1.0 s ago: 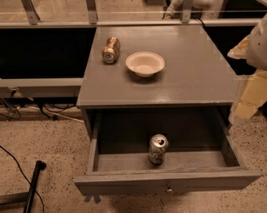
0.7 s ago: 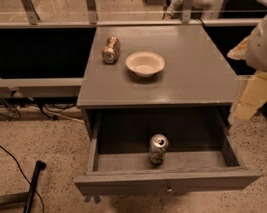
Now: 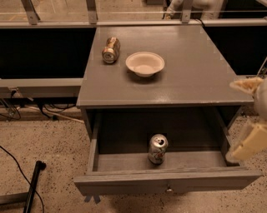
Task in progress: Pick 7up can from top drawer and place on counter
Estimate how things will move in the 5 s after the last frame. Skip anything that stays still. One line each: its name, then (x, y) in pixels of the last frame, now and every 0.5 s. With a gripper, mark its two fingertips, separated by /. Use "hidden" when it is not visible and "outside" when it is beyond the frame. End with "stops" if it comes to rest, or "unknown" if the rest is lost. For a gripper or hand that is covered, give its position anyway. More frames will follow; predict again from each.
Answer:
silver 7up can: (158, 149) (158, 149) (158, 149) (158, 149) (158, 149) (158, 149) (158, 149) (158, 149) (158, 149) (165, 144) (179, 134)
white gripper with yellow fingers: (230, 84)/(228, 158) (216, 95)/(214, 165) (202, 106)/(199, 172) (189, 115)/(186, 175) (180, 120)/(174, 171) (170, 125)/(162, 168) (166, 125)/(155, 163) (164, 126)/(151, 158) (164, 129)/(151, 152) (169, 129)/(160, 149) (184, 119)/(175, 140)

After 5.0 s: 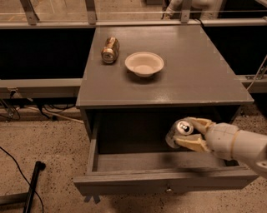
silver 7up can: (179, 134) (199, 113) (219, 91) (227, 73) (211, 59) (193, 60) (184, 62) (181, 68) stops
white gripper with yellow fingers: (184, 119)/(175, 140) (204, 96)/(197, 118) (224, 72)/(219, 97) (233, 51)/(229, 77) (217, 39)/(212, 59) (198, 42)/(193, 57) (189, 45)/(181, 59) (185, 52)/(177, 65) (184, 55)/(175, 67) (190, 46)/(179, 68) (196, 37)/(184, 69)

